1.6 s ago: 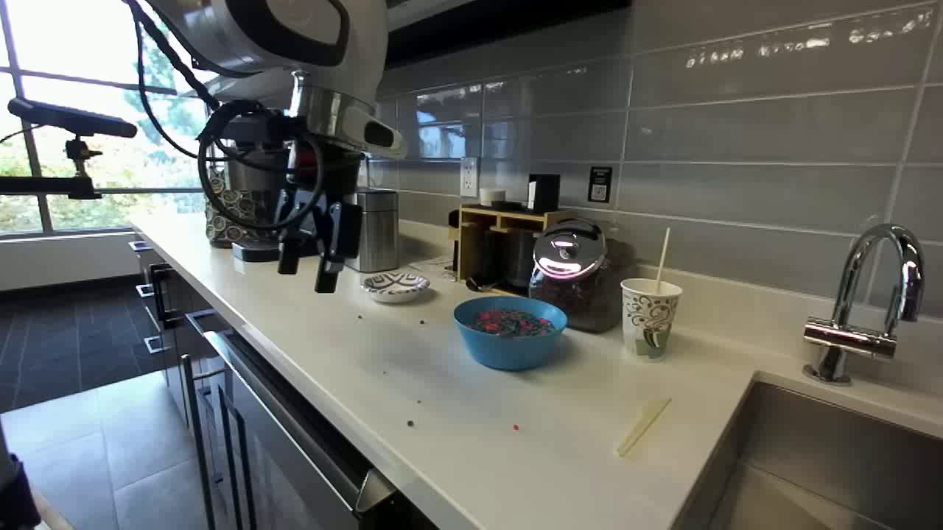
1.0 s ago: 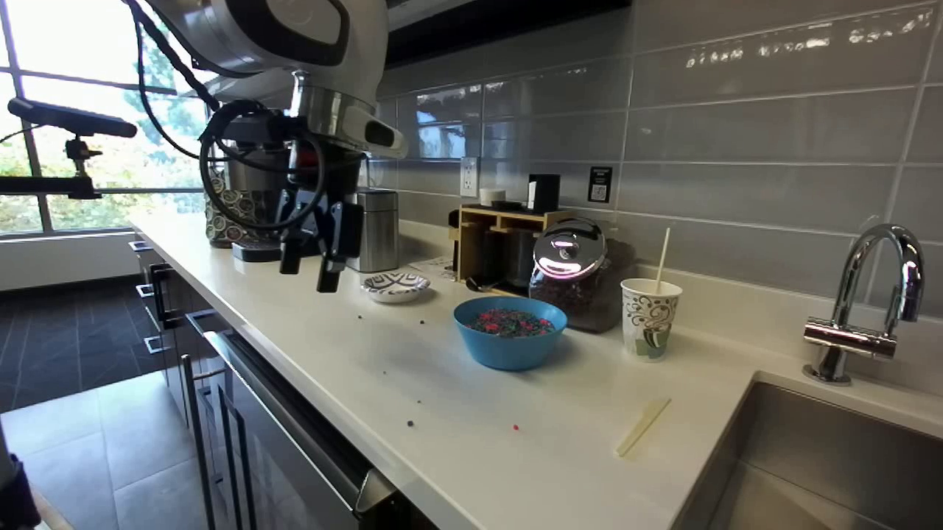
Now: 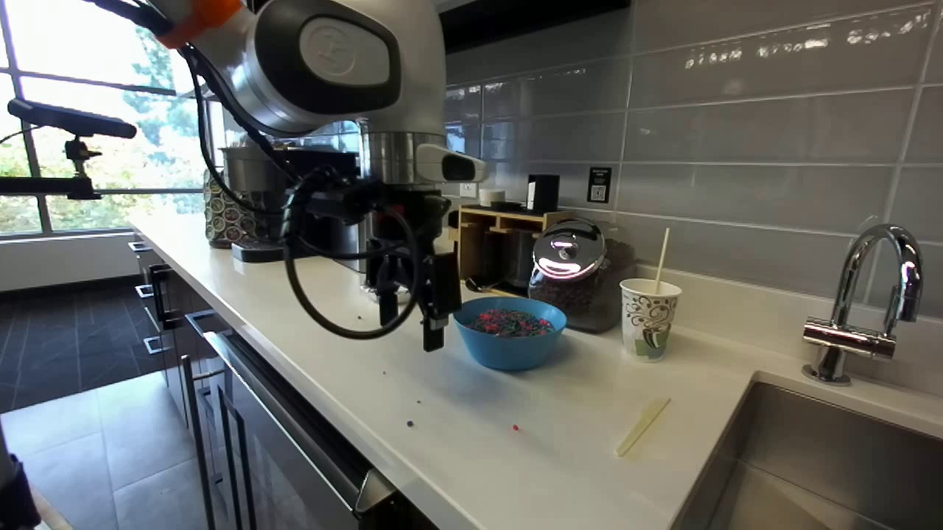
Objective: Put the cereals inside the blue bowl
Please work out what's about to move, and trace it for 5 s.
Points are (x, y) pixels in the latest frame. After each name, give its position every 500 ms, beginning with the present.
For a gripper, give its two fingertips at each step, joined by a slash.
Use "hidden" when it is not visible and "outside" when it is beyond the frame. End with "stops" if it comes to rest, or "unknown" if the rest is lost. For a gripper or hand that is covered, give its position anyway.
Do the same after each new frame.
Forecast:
gripper: (436, 347)/(393, 326) (443, 369)/(399, 346) (456, 391)/(409, 366) (442, 435)/(396, 404) (438, 439)/(406, 418) (441, 439)/(405, 417) (438, 432)/(405, 413) (427, 431)/(395, 413) stops

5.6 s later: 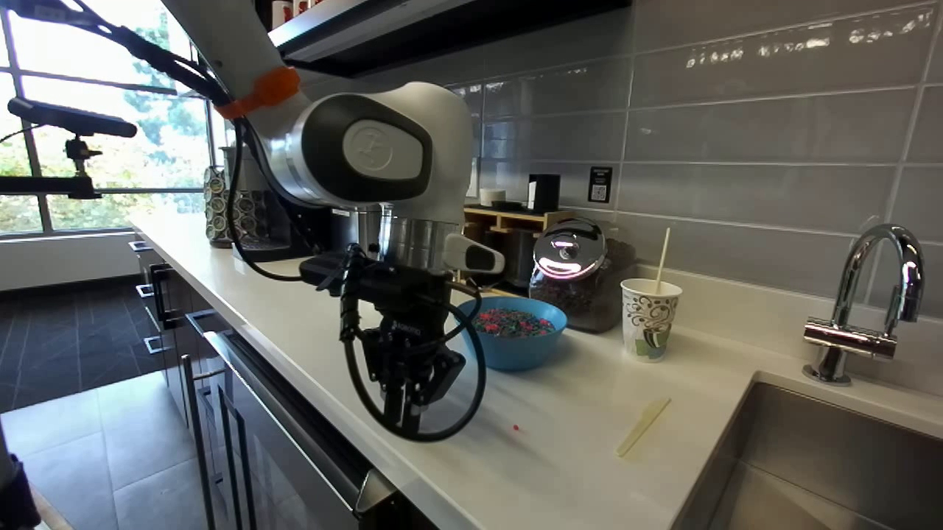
gripper: (412, 430)/(397, 422) (406, 423)/(405, 423) (415, 404)/(415, 404) (416, 370)/(416, 370) (433, 347)/(433, 347) (425, 367)/(417, 358) (427, 374)/(416, 358) (430, 372)/(422, 360) (435, 367)/(428, 356) (444, 356)/(438, 348) (443, 366)/(439, 358)

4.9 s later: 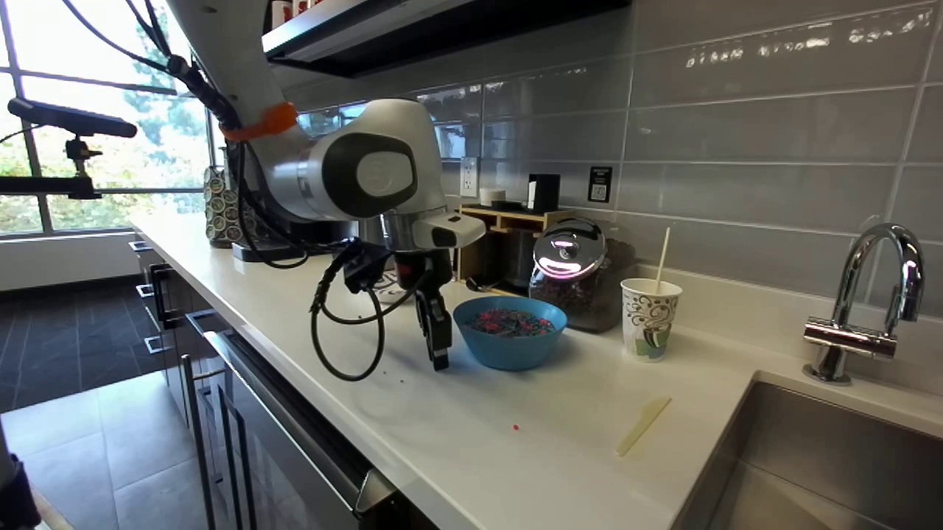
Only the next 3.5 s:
gripper: (443, 365)/(438, 357) (444, 363)/(443, 362) (430, 359)/(430, 358) (417, 313)/(416, 312) (438, 269)/(437, 268) (473, 263)/(472, 262) (500, 286)/(492, 278) (469, 289)/(447, 271)

